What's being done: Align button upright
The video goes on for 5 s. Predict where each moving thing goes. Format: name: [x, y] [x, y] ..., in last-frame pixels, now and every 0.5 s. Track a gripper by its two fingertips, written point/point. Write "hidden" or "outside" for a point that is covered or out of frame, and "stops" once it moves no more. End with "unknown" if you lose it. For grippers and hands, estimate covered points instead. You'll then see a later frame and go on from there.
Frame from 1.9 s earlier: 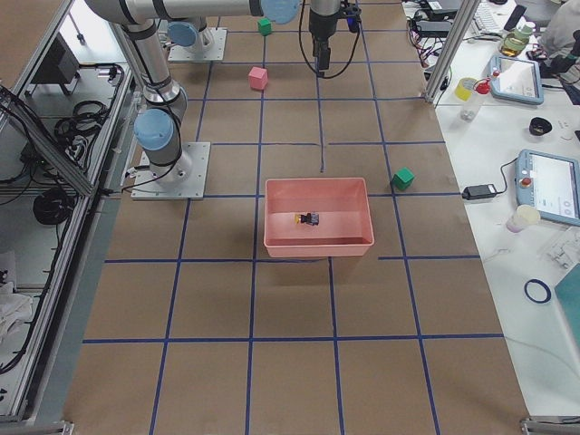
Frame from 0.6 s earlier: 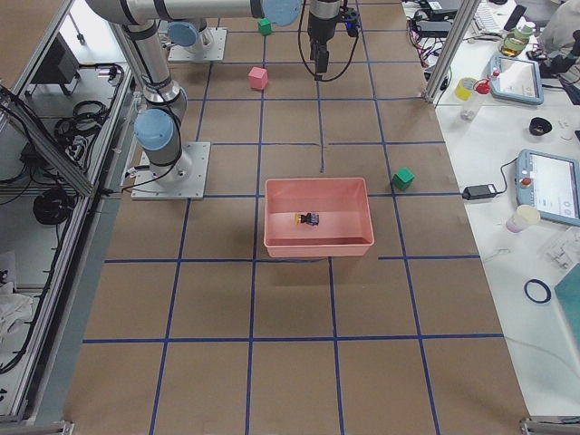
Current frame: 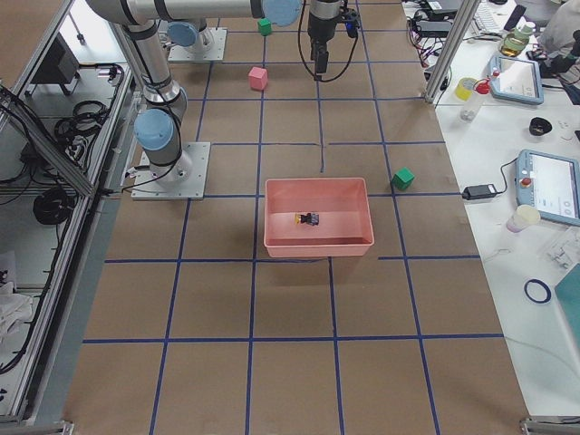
yellow-capped black push button: [307, 218] [307, 218] [307, 218] [307, 218] [307, 218] [307, 218] [307, 218] [308, 216] [317, 189] [327, 163] [333, 133]
robot's left gripper: outside outside outside outside outside/[316, 2] outside/[315, 5] outside outside stops
robot's right gripper: [314, 61]/[317, 80] [317, 68]/[317, 87] [322, 111]/[319, 133] [329, 163]/[331, 186] [327, 194]/[326, 216] [321, 202]/[318, 223] [317, 207]/[315, 228] [317, 213]/[315, 227] [324, 208]/[324, 217] [339, 174]/[339, 184] [344, 125]/[344, 133]

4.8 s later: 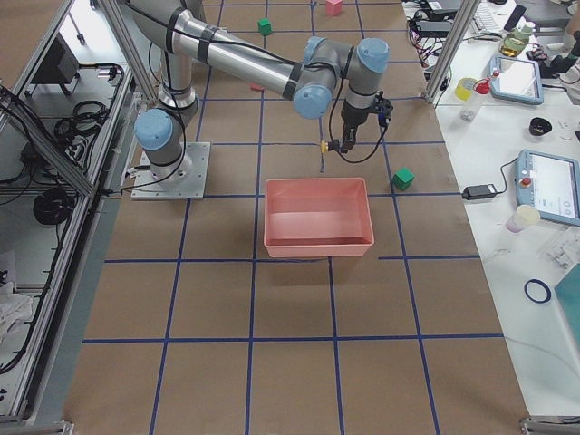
yellow-capped black push button: [333, 146] [333, 110] [330, 97] [329, 92] stops
robot's left gripper: outside outside outside outside outside outside [307, 2]/[308, 13] [306, 30]/[306, 42] [310, 51]/[310, 62] [316, 66]/[316, 77] [315, 79]/[316, 90]
robot's right gripper: [345, 140]/[344, 149] [343, 103]/[342, 111] [337, 92]/[336, 100] [336, 88]/[335, 95] [337, 89]/[336, 96] [338, 83]/[336, 95] [333, 70]/[332, 86] [330, 82]/[330, 100] [325, 67]/[325, 86] [321, 66]/[321, 84] [318, 63]/[318, 81]

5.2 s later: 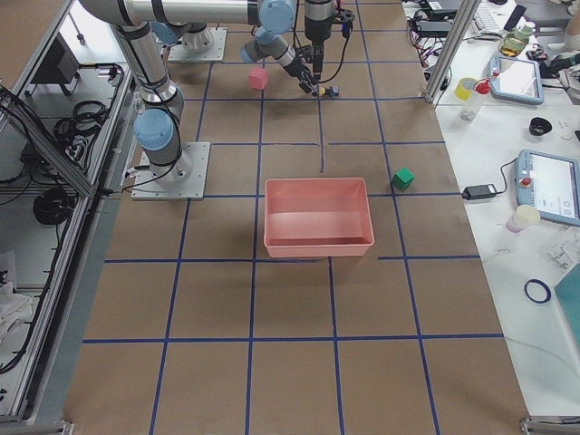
yellow-capped black push button: [329, 92] [329, 92] [329, 92] [331, 89] [334, 85] [336, 82] [324, 85] [317, 87] stops
robot's left gripper: [316, 84]/[317, 94] [323, 88]/[324, 99] [324, 88]/[325, 98] [325, 89]/[325, 95] [330, 84]/[330, 90] [330, 79]/[329, 85] [316, 79]/[316, 85] [312, 82]/[313, 87] stops

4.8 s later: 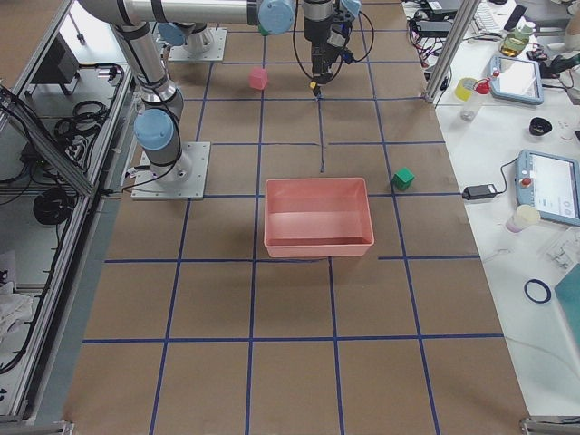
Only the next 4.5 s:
robot's left gripper: [312, 85]/[315, 90] [311, 82]/[318, 91] [318, 59]/[324, 69] [317, 14]/[320, 25] outside outside outside outside stops

